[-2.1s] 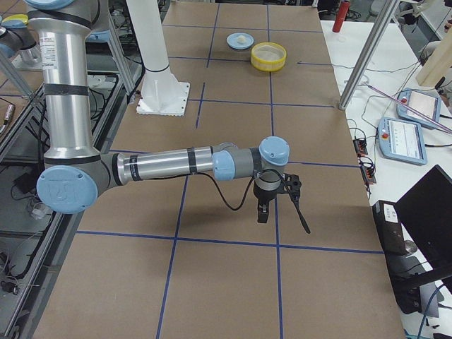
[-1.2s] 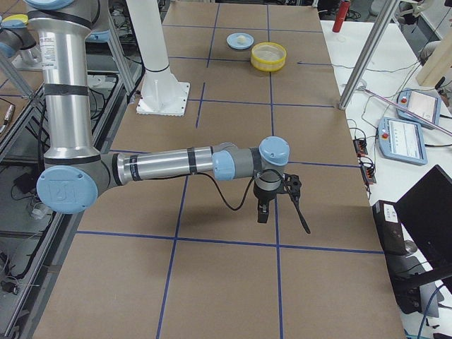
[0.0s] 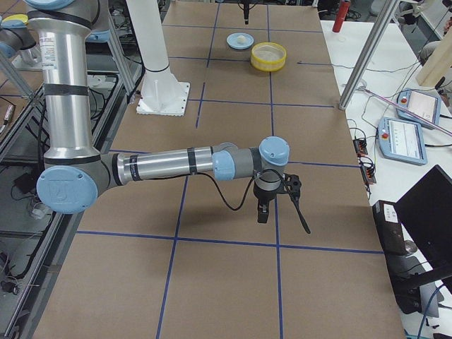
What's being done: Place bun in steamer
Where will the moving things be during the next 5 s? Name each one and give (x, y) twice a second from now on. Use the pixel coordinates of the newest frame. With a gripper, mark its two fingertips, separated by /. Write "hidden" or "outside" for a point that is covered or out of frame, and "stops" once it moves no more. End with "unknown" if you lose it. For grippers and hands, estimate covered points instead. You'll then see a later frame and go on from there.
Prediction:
robot's left gripper: (247, 21)/(246, 27) (243, 31)/(242, 37) (240, 36)/(240, 43) (242, 38)/(241, 44) stops

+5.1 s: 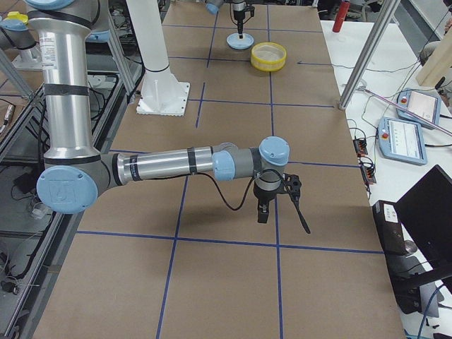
white bun: (240, 37) (245, 29) (249, 21) (256, 15) (264, 16) (264, 35) (265, 44) (267, 49) (269, 53) stops
robot's left gripper: (241, 40)/(241, 41) (241, 37)/(241, 38) (248, 24)/(248, 26) (258, 14)/(257, 16) (265, 17)/(265, 19) (264, 40)/(264, 42) (265, 49)/(265, 51) (268, 55)/(268, 56) (268, 54)/(269, 57) (268, 50)/(269, 58) (270, 47)/(270, 54)

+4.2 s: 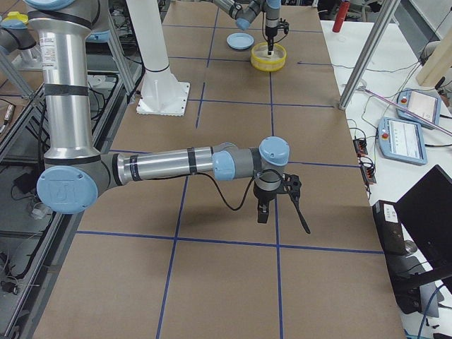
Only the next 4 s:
robot's left gripper: (268, 53)/(269, 58) (268, 50)/(269, 58) (271, 43)/(272, 50) (274, 18)/(273, 26) outside/(270, 3) outside/(260, 1) outside/(251, 3) outside outside

